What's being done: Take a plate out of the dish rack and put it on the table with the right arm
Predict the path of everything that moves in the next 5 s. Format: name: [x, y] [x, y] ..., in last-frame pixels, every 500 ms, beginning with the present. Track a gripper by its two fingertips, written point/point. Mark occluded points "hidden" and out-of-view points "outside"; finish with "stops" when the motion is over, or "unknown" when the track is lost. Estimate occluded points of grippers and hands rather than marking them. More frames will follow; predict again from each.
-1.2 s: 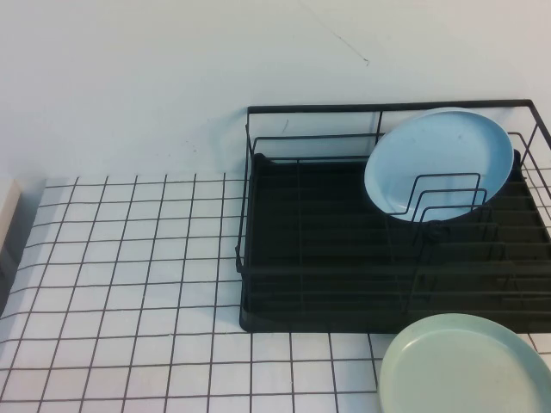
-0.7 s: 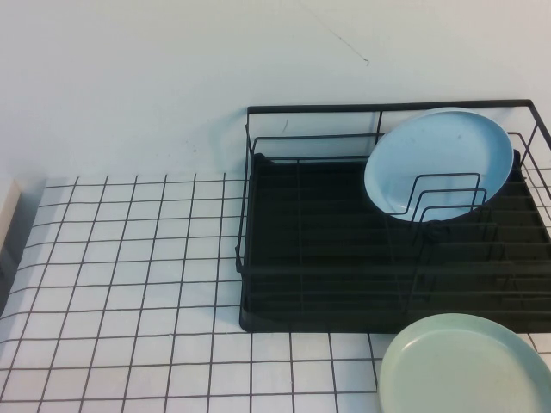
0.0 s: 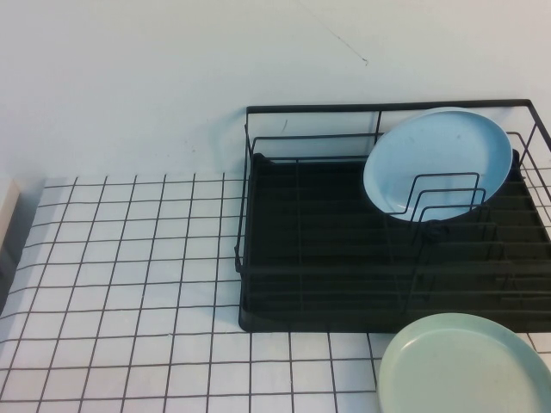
light blue plate: [439, 164] [439, 164] [439, 164] [439, 164] [439, 164] [439, 164] [441, 155] [443, 140] [445, 124] [455, 186] [466, 266]
robot gripper: outside outside outside outside outside [498, 134]/[513, 93] [499, 133]/[512, 99] [502, 131]/[509, 109] [504, 129]/[507, 119] [515, 182]/[517, 179] [528, 250]/[530, 252]

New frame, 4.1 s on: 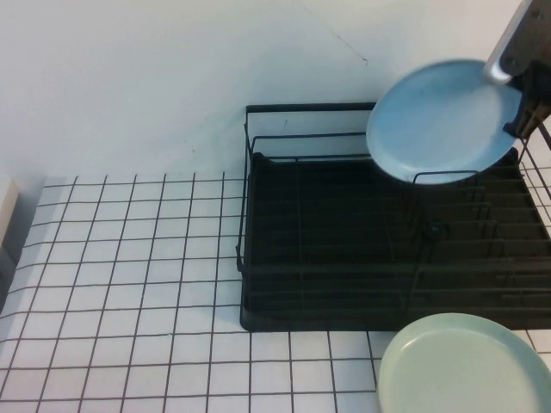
light blue plate: [446, 121] [457, 202] [468, 282] [479, 362] [470, 379] stops
robot gripper: [504, 128]/[506, 120] [517, 196]/[519, 193] [530, 263]/[533, 266] [543, 330]/[546, 339] outside outside outside outside outside outside outside

